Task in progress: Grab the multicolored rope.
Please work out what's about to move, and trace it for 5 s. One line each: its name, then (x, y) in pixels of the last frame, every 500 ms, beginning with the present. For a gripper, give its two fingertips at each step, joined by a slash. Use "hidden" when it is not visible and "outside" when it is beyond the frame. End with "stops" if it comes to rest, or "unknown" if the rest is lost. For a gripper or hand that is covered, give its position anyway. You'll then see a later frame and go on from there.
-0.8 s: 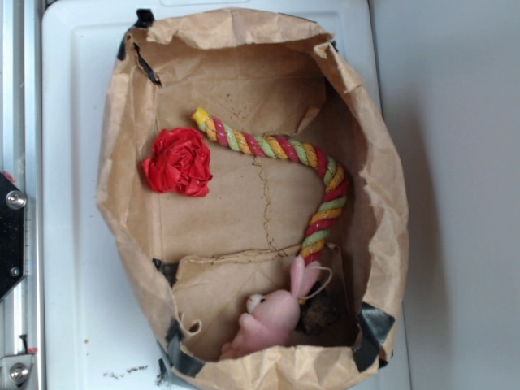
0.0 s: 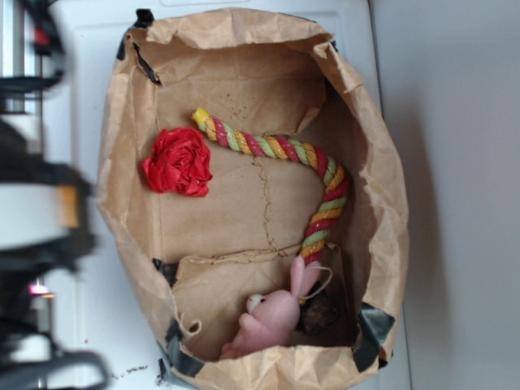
black robot gripper: outside outside (217, 258)/(243, 157) (251, 236)/(279, 145) (257, 227)/(288, 142) (251, 223)/(283, 139) (250, 223)/(282, 138) (254, 224)/(285, 139) (267, 215)/(294, 129) (272, 196)/(294, 110) (270, 186)/(289, 101)

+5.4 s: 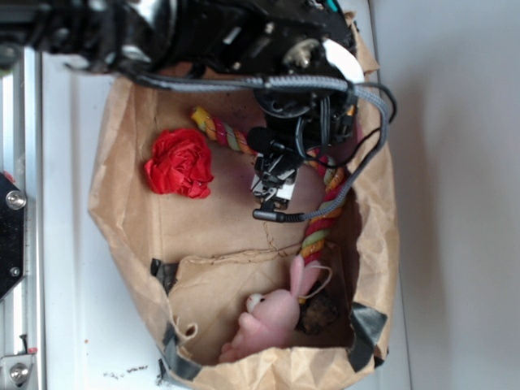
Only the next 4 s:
multicolored twisted rope: (310, 160) (310, 160) (310, 160) (312, 155) (313, 154) (299, 155) (272, 157) (244, 158) (227, 158)
black robot gripper: (272, 183)/(290, 100) (268, 188)/(285, 108) (268, 179)/(282, 118) (274, 158)/(280, 127) (275, 154)/(279, 129) (263, 158)/(268, 134) (239, 165)/(245, 138) (214, 170)/(220, 141) (199, 174)/(206, 143)

